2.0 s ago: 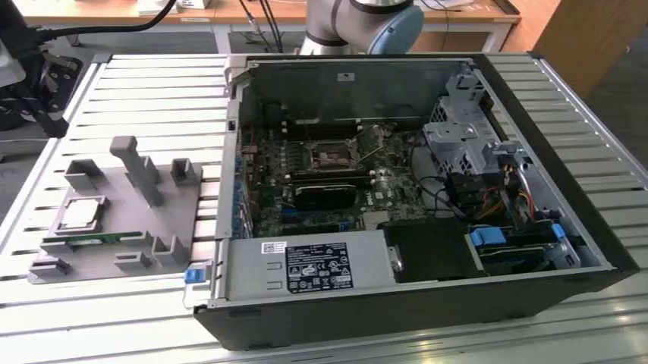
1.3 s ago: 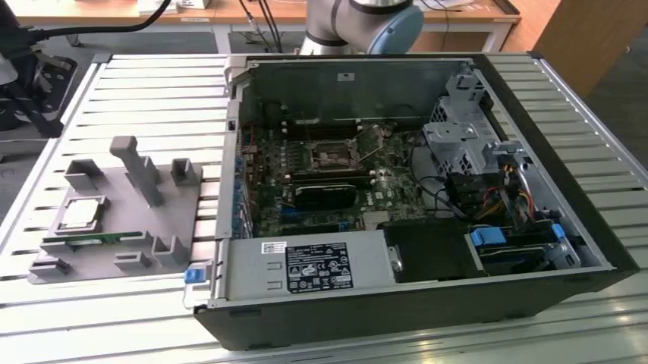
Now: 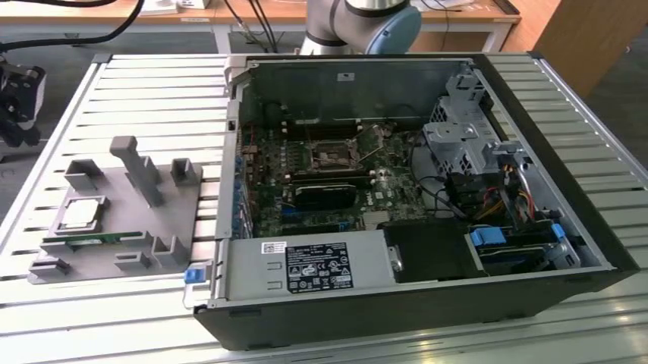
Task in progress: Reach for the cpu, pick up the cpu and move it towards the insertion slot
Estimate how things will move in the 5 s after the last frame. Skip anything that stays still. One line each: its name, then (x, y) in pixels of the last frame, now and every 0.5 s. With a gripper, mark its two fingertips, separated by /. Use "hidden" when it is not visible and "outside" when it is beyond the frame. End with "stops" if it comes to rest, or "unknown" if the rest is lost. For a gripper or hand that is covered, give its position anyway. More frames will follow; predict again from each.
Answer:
gripper: (33, 141)/(24, 141) (45, 146)/(17, 148) (55, 150)/(12, 153) (64, 153)/(6, 156) (70, 156)/(6, 160) (76, 160)/(7, 164) (79, 164)/(9, 168) (79, 168)/(10, 172) (79, 173)/(11, 177) (83, 177)/(16, 181) (86, 181)/(20, 185)

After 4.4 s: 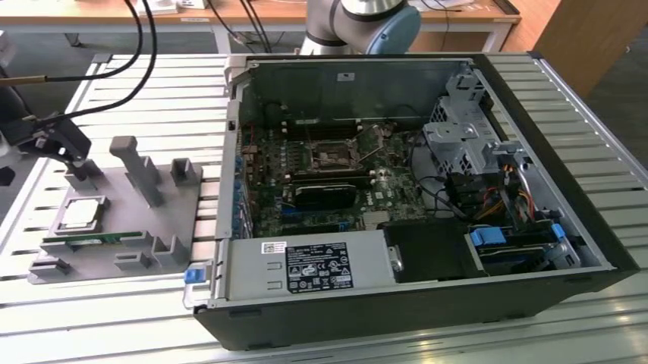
gripper: (82, 176)/(15, 180) (85, 180)/(19, 184) (88, 184)/(24, 188) (91, 188)/(27, 192) (93, 192)/(31, 196) (96, 195)/(34, 199) (98, 199)/(37, 203) (100, 201)/(39, 205) (101, 202)/(41, 206) (101, 203)/(42, 207) (102, 205)/(48, 209)

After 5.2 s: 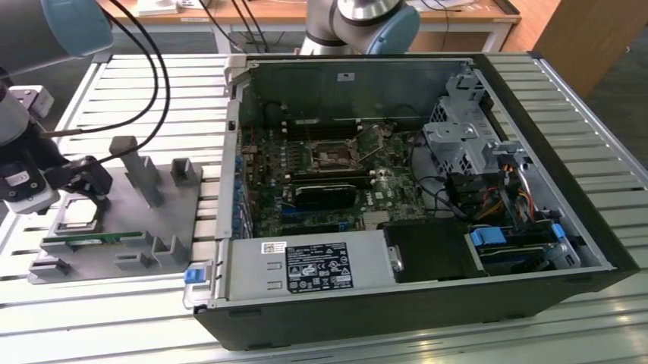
silver square CPU: (80, 213) (80, 213) (80, 213) (80, 213) (79, 213) (78, 212) (77, 211) (74, 207) (66, 199) (57, 190) (47, 180)
gripper: (103, 206)/(50, 210) (103, 208)/(55, 212) (103, 210)/(58, 213) (102, 211)/(59, 214) (99, 213)/(62, 216) (100, 213)/(63, 216) (98, 213)/(66, 216) (94, 209)/(63, 212) (86, 201)/(54, 203) (78, 192)/(45, 195) (70, 183)/(35, 185)

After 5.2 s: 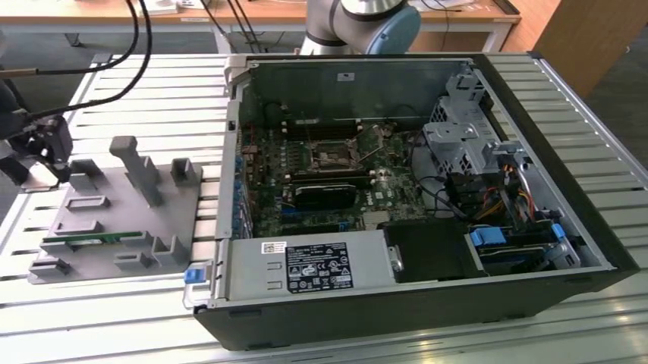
silver square CPU: (43, 176) (33, 167) (22, 157) (9, 146) hidden hidden hidden (0, 111) (12, 111) (29, 110) (52, 109)
gripper: (66, 179)/(31, 181) (57, 169)/(20, 171) (46, 157)/(8, 159) (35, 145)/outside (23, 131)/outside (10, 117)/outside (3, 110)/outside (12, 110)/outside (36, 111)/outside (59, 112)/(15, 114) (82, 112)/(39, 114)

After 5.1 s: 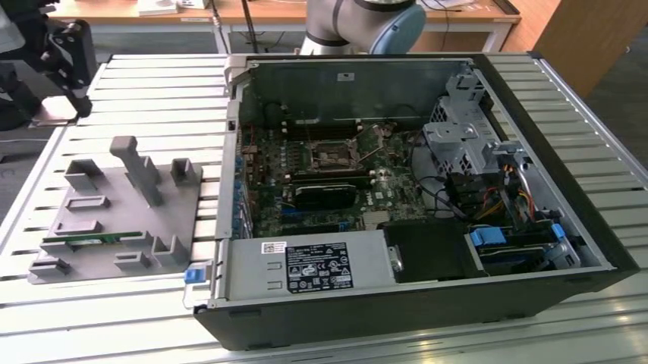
silver square CPU: (57, 109) (80, 109) (106, 110) (133, 110) (152, 110) (171, 110) (191, 111) (207, 109) (222, 107) (237, 105) (251, 103)
gripper: (86, 112)/(43, 114) (108, 112)/(66, 114) (133, 113)/(92, 114) (155, 113)/(114, 114) (175, 113)/(135, 114) (196, 113)/(156, 115) (215, 114)/(176, 115) (235, 115)/(197, 116) (251, 114)/(214, 115) (262, 110)/(226, 111) (270, 105)/(235, 106)

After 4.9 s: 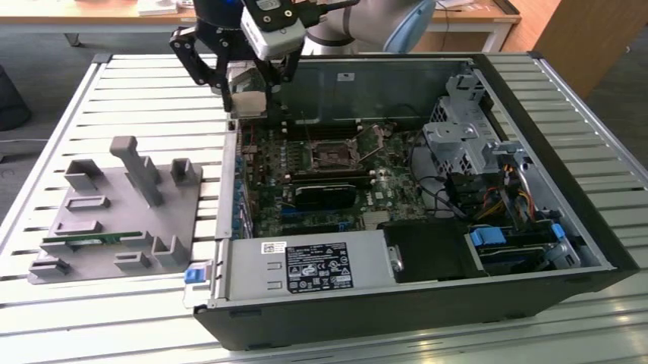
silver square CPU: (249, 103) (258, 101) (268, 100) (277, 98) (287, 96) (295, 96) (302, 96) (310, 96) (313, 92) (316, 88) (320, 84)
gripper: (269, 106)/(233, 107) (280, 104)/(245, 105) (292, 103)/(258, 104) (296, 100)/(262, 101) (303, 98)/(270, 99) (314, 99)/(281, 100) (323, 101)/(291, 101) (327, 98)/(295, 99) (328, 95)/(296, 95) (329, 88)/(297, 89) (332, 86)/(301, 86)

